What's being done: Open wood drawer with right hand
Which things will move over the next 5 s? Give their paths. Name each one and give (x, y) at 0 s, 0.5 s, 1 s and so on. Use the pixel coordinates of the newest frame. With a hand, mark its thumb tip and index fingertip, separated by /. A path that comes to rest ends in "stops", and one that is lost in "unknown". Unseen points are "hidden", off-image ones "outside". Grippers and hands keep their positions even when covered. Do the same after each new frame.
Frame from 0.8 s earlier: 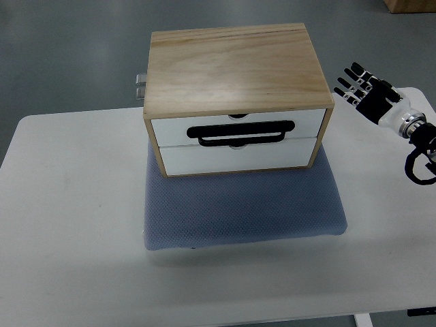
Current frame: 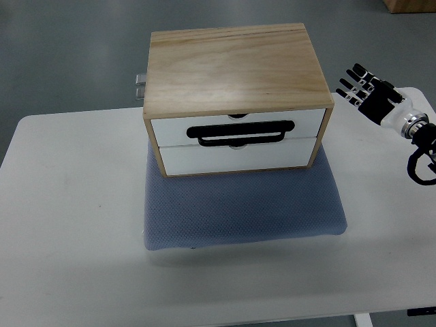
white-front wooden drawer with black handle: (238, 128) (238, 128) (238, 128) (238, 128) (238, 128) (238, 128) (238, 128) (238, 128) (238, 129) (238, 132) (239, 138)
black and white robot hand: (354, 69)/(356, 65) (368, 66)/(370, 61) (382, 79)/(389, 61) (398, 74)/(400, 32) (362, 87)/(339, 25) (300, 128)/(254, 60) (272, 161)/(222, 104) (271, 170)/(225, 118) (270, 178)/(227, 128) (270, 186)/(228, 137) (271, 196)/(224, 147)

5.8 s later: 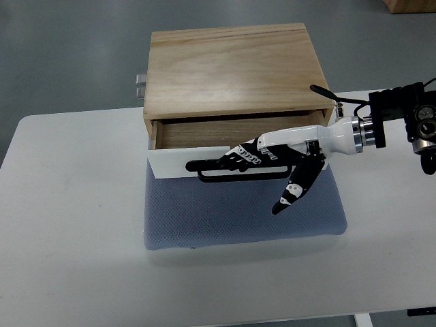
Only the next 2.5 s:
black and white robot hand: (273, 213)/(217, 162) outside outside (423, 51)/(424, 45) (412, 62)/(412, 57) (402, 73)/(401, 69)

